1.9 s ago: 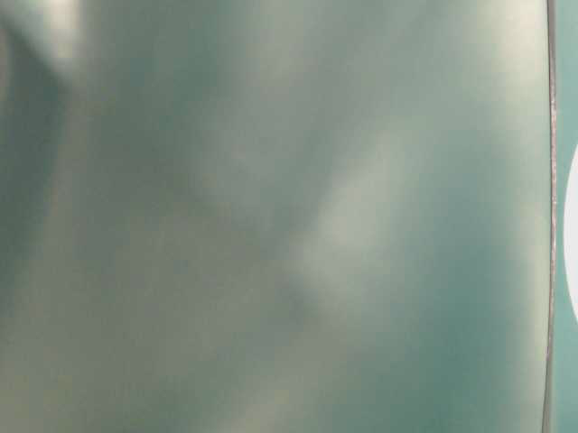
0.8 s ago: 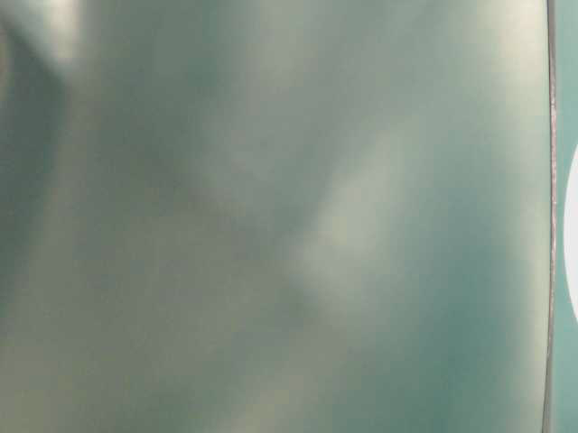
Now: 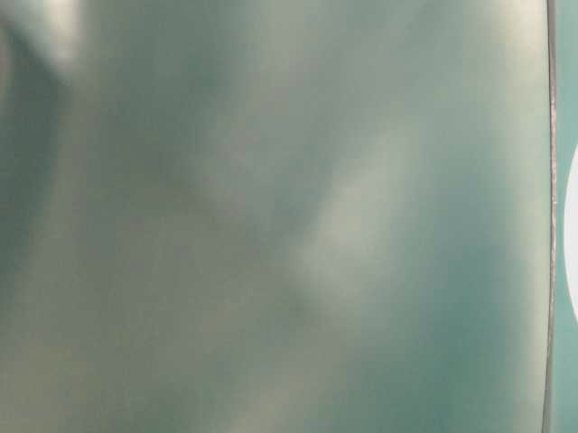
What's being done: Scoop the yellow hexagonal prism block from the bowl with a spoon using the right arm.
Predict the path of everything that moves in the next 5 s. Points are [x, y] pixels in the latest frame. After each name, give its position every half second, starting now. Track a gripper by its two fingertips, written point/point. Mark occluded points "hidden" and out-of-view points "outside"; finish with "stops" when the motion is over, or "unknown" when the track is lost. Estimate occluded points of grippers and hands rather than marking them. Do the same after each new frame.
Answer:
red plastic spoon: hidden hidden hidden hidden hidden hidden hidden [492, 93] [506, 98] [530, 107] [547, 109]
robot's right gripper: outside outside outside outside outside outside outside [471, 23]/[478, 38] [450, 73]/[462, 75] [504, 109]/[509, 106] [542, 114]/[540, 110]

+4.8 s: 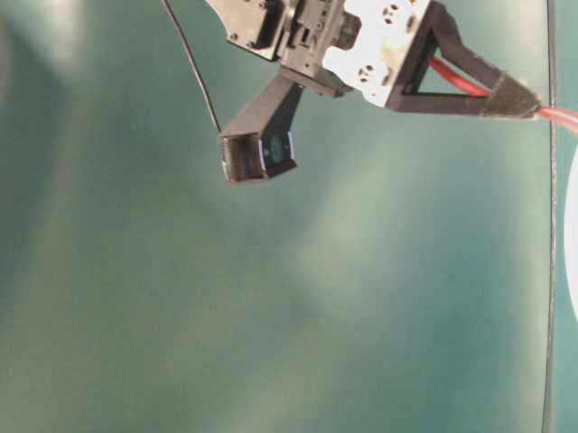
red plastic spoon: [545, 112] [551, 105] [556, 118] [559, 157] [549, 190] [547, 208] [542, 226] [524, 229] [492, 160] [506, 52] hidden
robot's right gripper: [526, 112]/[527, 109] [570, 118]/[564, 114] outside outside [564, 222]/[558, 209] [548, 237]/[544, 222] [535, 249]/[532, 234] [523, 245]/[522, 234] [424, 121]/[433, 119] outside outside

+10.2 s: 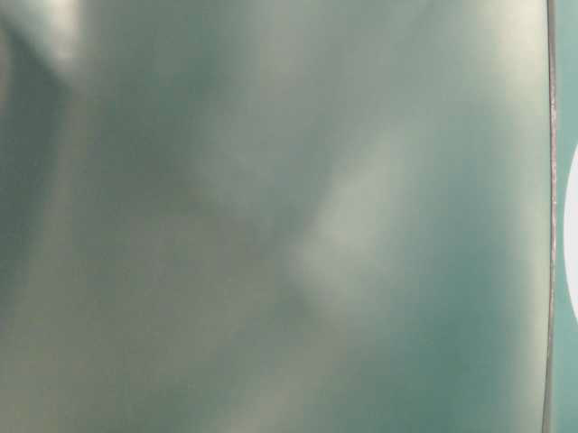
red plastic spoon: hidden hidden hidden [537, 77] [528, 89] [539, 112] [555, 121] [569, 142] [569, 182] [566, 212] [569, 197]
robot's right gripper: outside outside outside [472, 14]/[476, 36] [482, 73]/[486, 83] [504, 107]/[505, 111] [530, 118]/[529, 120] [567, 147]/[560, 146] [561, 202]/[554, 194] [553, 227]/[546, 216] [559, 213]/[550, 202]

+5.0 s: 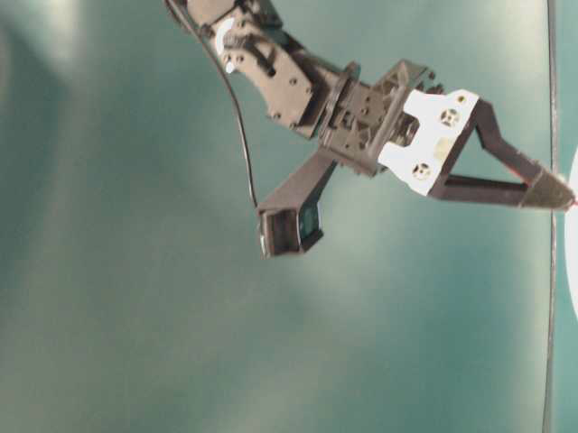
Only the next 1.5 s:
red plastic spoon: [569, 198] [557, 196] [511, 196] [459, 197]
robot's right gripper: [559, 213]/[550, 203] [547, 200]/[538, 191] [475, 182]/[470, 176] [429, 150]/[427, 149]

